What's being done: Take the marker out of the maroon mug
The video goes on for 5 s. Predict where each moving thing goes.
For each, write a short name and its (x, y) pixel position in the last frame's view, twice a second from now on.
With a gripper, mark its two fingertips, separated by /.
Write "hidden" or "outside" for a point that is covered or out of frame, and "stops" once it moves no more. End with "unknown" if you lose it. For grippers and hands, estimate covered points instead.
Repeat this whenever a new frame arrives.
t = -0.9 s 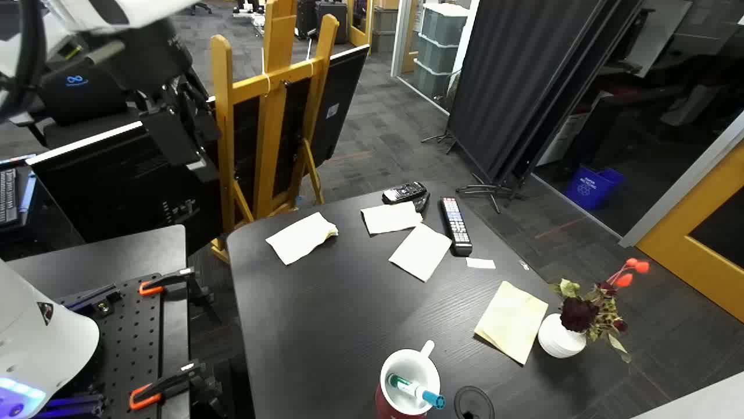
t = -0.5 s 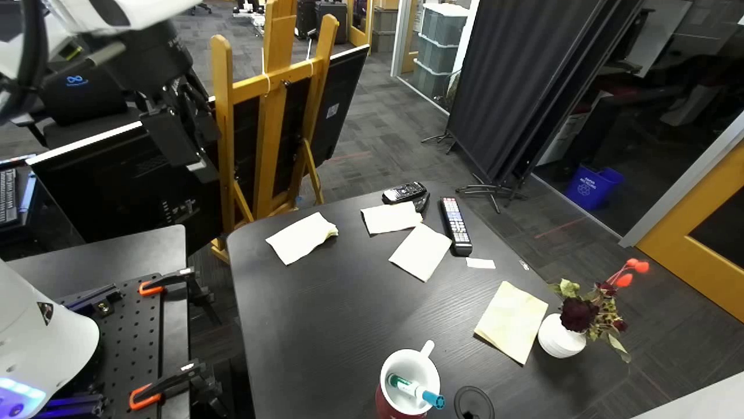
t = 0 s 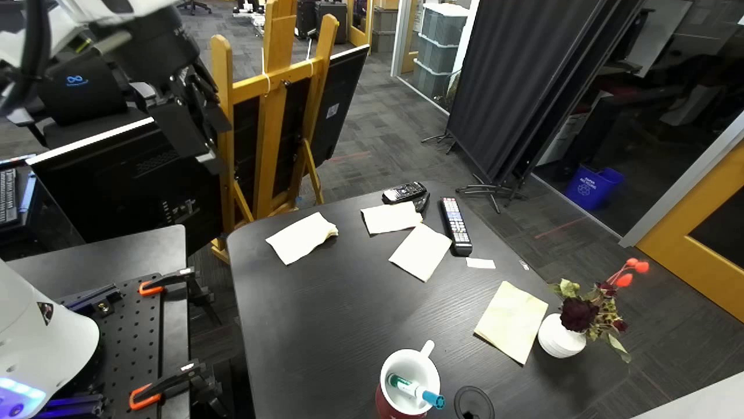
gripper: (225, 168)/(227, 131) (273, 171)/(284, 132) (316, 218)/(341, 175) (352, 262)/(387, 221) (378, 309)/(413, 266) (402, 355)/(436, 308) (417, 383)/(449, 335) (416, 405)/(449, 358) outside/(447, 373) outside/(445, 378) (423, 418)/(440, 394)

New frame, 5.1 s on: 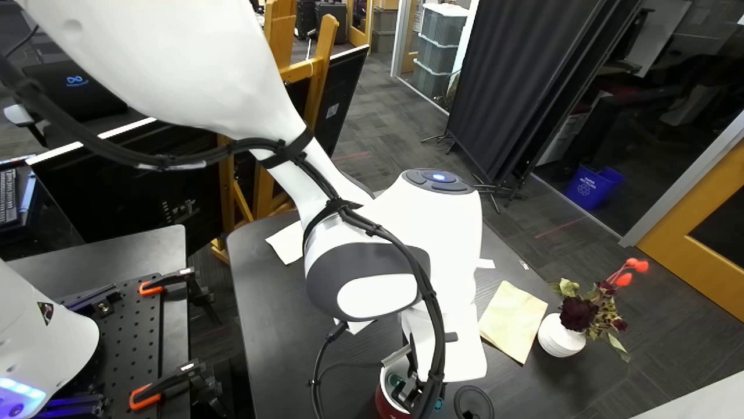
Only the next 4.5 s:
teal and white marker: (416, 392) (435, 375) (454, 357) (454, 317) (399, 267) (348, 236) (323, 250) (309, 265) (312, 273) (321, 277)
gripper: (424, 417)/(439, 396) (437, 408)/(444, 397) (475, 383)/(481, 370) (479, 319)/(484, 306) (423, 254)/(426, 244) (367, 229)/(369, 221) (345, 244)/(346, 236) (333, 262)/(333, 255) (334, 269)/(334, 261) (339, 275)/(339, 250)

